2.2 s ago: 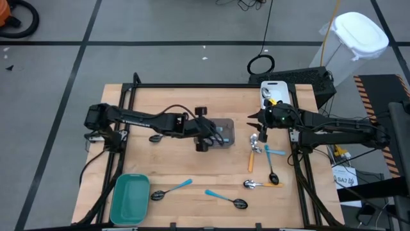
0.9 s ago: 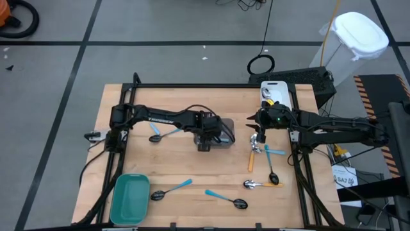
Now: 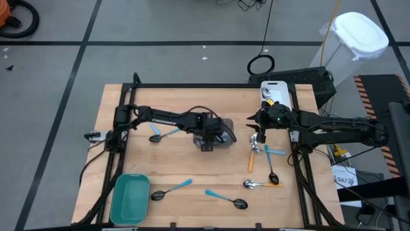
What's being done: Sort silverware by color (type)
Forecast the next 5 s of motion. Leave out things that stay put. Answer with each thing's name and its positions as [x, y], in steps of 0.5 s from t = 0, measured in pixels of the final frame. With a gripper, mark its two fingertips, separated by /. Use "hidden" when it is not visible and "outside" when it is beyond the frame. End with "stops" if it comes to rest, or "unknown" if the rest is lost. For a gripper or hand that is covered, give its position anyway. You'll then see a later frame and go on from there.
robot's left gripper: [213, 131]/[213, 135] [213, 128]/[213, 135] [199, 120]/[199, 127] [182, 117]/[183, 124] [167, 120]/[167, 127] [156, 121]/[156, 128] [153, 119]/[152, 125] [152, 121]/[150, 127] stops

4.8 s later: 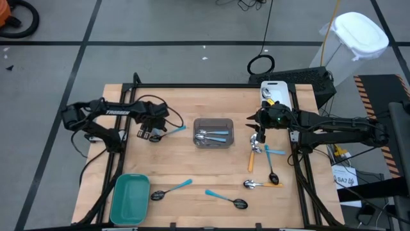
small metal spoon with light blue handle: [151, 124] [152, 123] [154, 120] [164, 117] [178, 116] [185, 116] [192, 118] [199, 122] [210, 129] [215, 131] [214, 131]
robot's left gripper: [152, 121]/[150, 127] [150, 124]/[150, 125] [152, 122]/[152, 122] [162, 116]/[162, 117] [178, 116]/[178, 117] [187, 117]/[187, 117] [192, 116]/[192, 116] [201, 120]/[201, 121] [212, 127]/[212, 127] stops

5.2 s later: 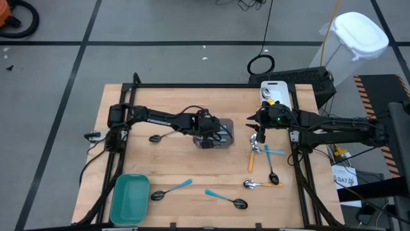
robot's left gripper: [213, 128]/[213, 129] [212, 128]/[212, 130] [213, 128]/[214, 131] [214, 134]/[215, 138] [205, 137]/[205, 141] [192, 138]/[193, 142] [190, 138]/[191, 142] [191, 148]/[192, 152] [190, 153]/[191, 157] [189, 158]/[190, 162] [190, 158]/[191, 162]
robot's right gripper: [246, 124]/[247, 119] [246, 124]/[247, 119] [246, 124]/[247, 119] [246, 125]/[247, 119] [246, 137]/[247, 132] [253, 141]/[255, 136] [255, 151]/[258, 148] [251, 155]/[254, 153] [253, 156]/[256, 153] [250, 155]/[253, 153] [245, 155]/[251, 152]

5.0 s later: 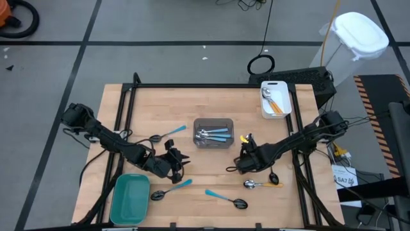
metal spoon with orange handle: [252, 151] [250, 151] [252, 150] [253, 149] [260, 139] [260, 128] [264, 115] [269, 105] [271, 103] [272, 100] [272, 99]
robot's left gripper: [190, 158]/[191, 162] [189, 159]/[190, 163] [189, 161]/[190, 165] [190, 157]/[191, 161] [192, 148]/[193, 152] stops
robot's right gripper: [245, 155]/[251, 152] [247, 156]/[252, 154] [248, 155]/[250, 155] [256, 153]/[257, 152] [261, 144]/[262, 143] [260, 131]/[261, 131] [262, 121]/[263, 120] [271, 105]/[273, 104] [277, 97]/[279, 96] stops

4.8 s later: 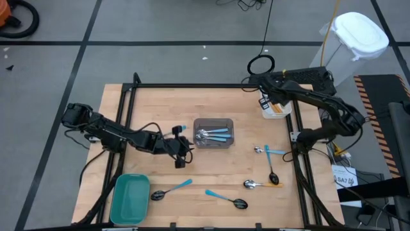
robot's left gripper: [194, 145]/[194, 149] [194, 147]/[194, 151] [192, 150]/[192, 153] [192, 150]/[192, 154] [193, 150]/[193, 153] [192, 153]/[192, 157] [193, 155]/[193, 159] [197, 158]/[197, 162] [197, 164]/[197, 168] [202, 178]/[202, 182] [203, 186]/[203, 190]
robot's right gripper: [276, 96]/[278, 95] [276, 98]/[277, 97] [274, 100]/[277, 98] [273, 100]/[277, 97] [259, 109]/[263, 106] [245, 139]/[247, 134] [243, 163]/[244, 158] [238, 177]/[238, 172] [237, 182]/[237, 176] [236, 186]/[235, 180] [235, 189]/[234, 183]

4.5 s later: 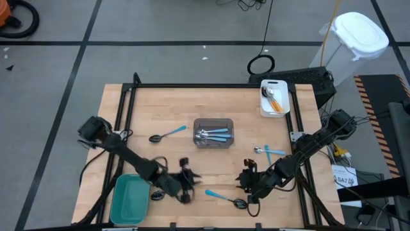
robot's left gripper: [202, 178]/[202, 182] [203, 186]/[203, 190] [195, 183]/[196, 187] [194, 191]/[195, 195] [211, 196]/[212, 200] [221, 204]/[221, 208] [218, 201]/[218, 205] [224, 201]/[224, 205] stops
robot's right gripper: [236, 186]/[235, 180] [235, 189]/[234, 183] [239, 196]/[238, 190] [238, 195]/[237, 189] [238, 195]/[237, 189] [248, 194]/[247, 189] [262, 189]/[262, 183] [263, 188]/[263, 179] [264, 187]/[263, 179] [264, 186]/[263, 184] [259, 185]/[259, 183]

